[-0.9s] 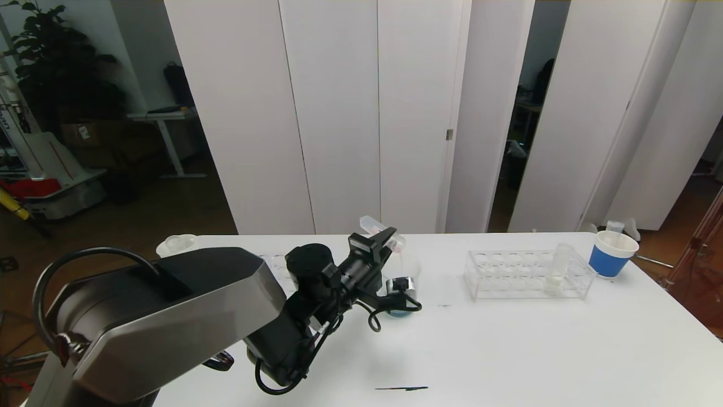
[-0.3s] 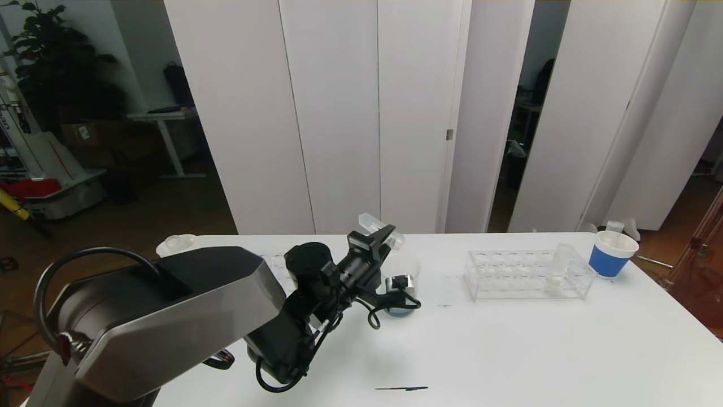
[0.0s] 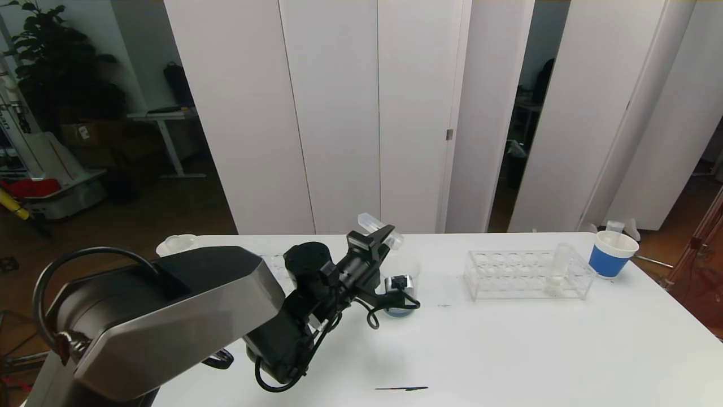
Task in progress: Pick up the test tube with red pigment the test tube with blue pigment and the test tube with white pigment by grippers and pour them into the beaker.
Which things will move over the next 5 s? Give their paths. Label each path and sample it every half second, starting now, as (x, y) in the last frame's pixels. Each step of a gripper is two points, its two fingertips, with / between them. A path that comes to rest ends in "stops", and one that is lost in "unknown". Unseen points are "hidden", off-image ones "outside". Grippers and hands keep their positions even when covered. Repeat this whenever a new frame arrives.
clear plastic test tube: (380, 232) (368, 224) (356, 227) (344, 223) (325, 223) (278, 207) (246, 204) (278, 211) (343, 217) (398, 224) (375, 207)
robot's left gripper: (390, 227)/(391, 238) (376, 213)/(380, 226) (359, 212)/(368, 226) (341, 207)/(355, 216) (319, 208)/(335, 210) (284, 197)/(300, 198) (212, 187)/(229, 187) (247, 200)/(262, 204) (328, 194)/(342, 202) (398, 205)/(413, 218) (393, 204)/(408, 217)

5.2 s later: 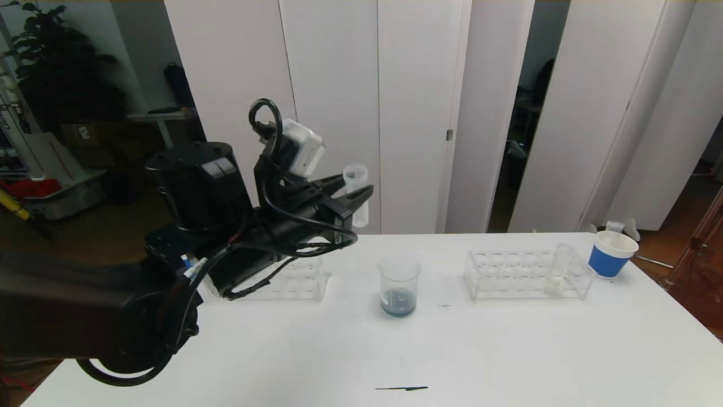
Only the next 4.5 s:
clear plastic test tube: (358, 196) (209, 173) (183, 205) (186, 230) (182, 244) hidden (176, 253) stops
robot's left gripper: (349, 177)/(365, 185) (193, 155)/(213, 157) (173, 190)/(191, 190) (178, 215)/(195, 215) (171, 225)/(200, 224) (151, 216)/(206, 217) (110, 186)/(181, 194) outside/(98, 242) outside outside

